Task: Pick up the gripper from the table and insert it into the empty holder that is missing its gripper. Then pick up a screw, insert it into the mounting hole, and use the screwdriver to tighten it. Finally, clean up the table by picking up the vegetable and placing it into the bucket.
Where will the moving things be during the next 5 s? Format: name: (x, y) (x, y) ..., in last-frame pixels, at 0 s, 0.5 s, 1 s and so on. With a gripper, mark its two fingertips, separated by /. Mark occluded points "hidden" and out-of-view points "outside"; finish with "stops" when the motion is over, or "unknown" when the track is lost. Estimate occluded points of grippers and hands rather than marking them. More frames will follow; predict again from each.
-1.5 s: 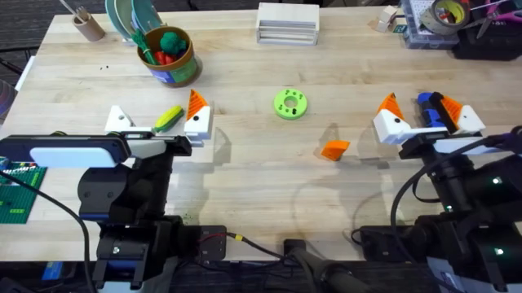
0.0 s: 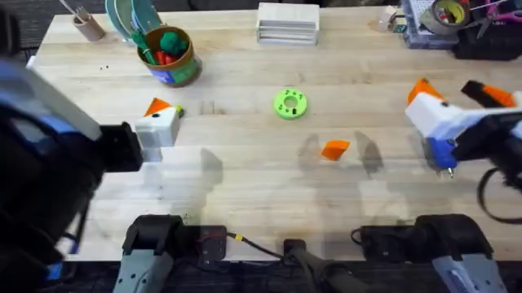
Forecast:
left gripper: (57, 102)/(156, 98) (79, 100)/(166, 102) (101, 98)/(176, 106) (115, 98)/(177, 106) (120, 94)/(171, 102) (81, 90)/(170, 98) (33, 77)/(149, 78) (18, 66)/(159, 65) (8, 39)/(160, 40) (34, 39)/(174, 39) (91, 64)/(201, 65)
right gripper: (423, 78)/(466, 85) (418, 59)/(460, 58) (412, 40)/(455, 31) (406, 34)/(449, 21) (408, 26)/(451, 16) (406, 31)/(449, 20) stops

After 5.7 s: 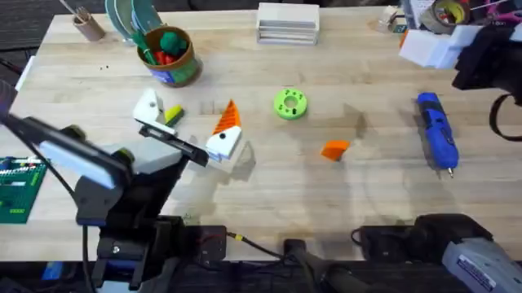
left gripper: (151, 89)/(232, 99) (162, 98)/(235, 109) (162, 98)/(235, 109) (167, 98)/(239, 112) (182, 100)/(251, 124) (202, 104)/(265, 142) (203, 104)/(266, 144) (204, 105)/(267, 145) (209, 108)/(269, 151) (215, 111)/(272, 159) (219, 113)/(273, 163)
right gripper: (406, 31)/(449, 20) (406, 31)/(449, 20) (406, 31)/(449, 20) (406, 31)/(449, 20) (406, 31)/(449, 20) (406, 31)/(449, 20) (406, 32)/(449, 21) (368, 100)/(403, 89) (349, 130)/(377, 116) (337, 148)/(360, 130) (330, 158)/(347, 139)

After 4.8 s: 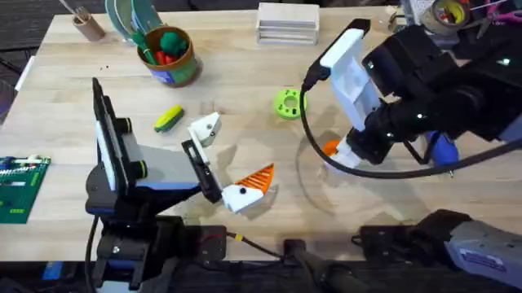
orange gripper finger: (334, 150) (334, 149) (330, 134) (324, 96) (270, 99) (237, 121) (233, 127) (223, 125) (217, 125) stops
left gripper: (219, 113)/(273, 163) (219, 113)/(273, 163) (219, 113)/(273, 163) (219, 113)/(273, 163) (219, 113)/(274, 163) (218, 112)/(273, 163) (218, 112)/(273, 163) (210, 109)/(269, 153) (211, 109)/(270, 154) (209, 108)/(268, 152) (207, 107)/(267, 151)
right gripper: (330, 159)/(349, 138) (330, 156)/(343, 142) (330, 136)/(336, 133) (325, 97)/(330, 102) (271, 95)/(276, 106) (247, 111)/(252, 123) (245, 114)/(250, 128) (234, 113)/(240, 127) (222, 113)/(228, 127) (218, 112)/(225, 125) (214, 110)/(221, 124)

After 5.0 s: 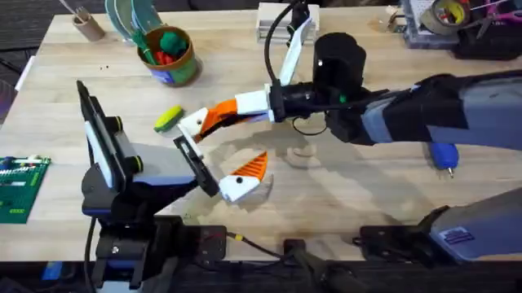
orange gripper finger: (214, 125) (223, 129) (229, 133) stops
left gripper: (207, 107)/(267, 151) (241, 121)/(273, 165) (255, 130)/(277, 174) stops
right gripper: (214, 110)/(221, 124) (215, 111)/(227, 124) (227, 100)/(237, 114) (245, 75)/(259, 92) (262, 78)/(283, 88) (276, 101)/(299, 98) (279, 107)/(299, 101) (282, 113)/(300, 103) (285, 118)/(300, 105) stops

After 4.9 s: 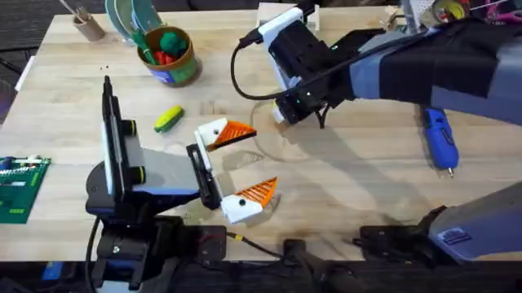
right gripper: (286, 119)/(300, 106) (287, 118)/(299, 107) (288, 118)/(299, 107) (290, 115)/(296, 109) (292, 113)/(296, 110) (292, 110)/(296, 107) (289, 89)/(293, 85) (259, 103)/(263, 99) (237, 115)/(241, 111) (227, 124)/(230, 119) (218, 131)/(222, 126)

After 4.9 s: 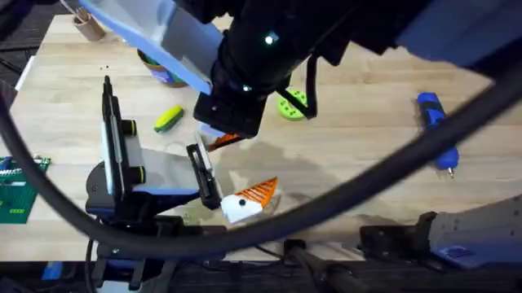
right gripper: (219, 131)/(222, 126) (217, 132)/(220, 127) (216, 133)/(219, 128) (214, 134)/(218, 129) (214, 134)/(218, 129) (214, 134)/(217, 129) (214, 134)/(217, 129) (214, 134)/(217, 129) (210, 144)/(221, 121) (207, 126)/(236, 88) (246, 91)/(286, 65)

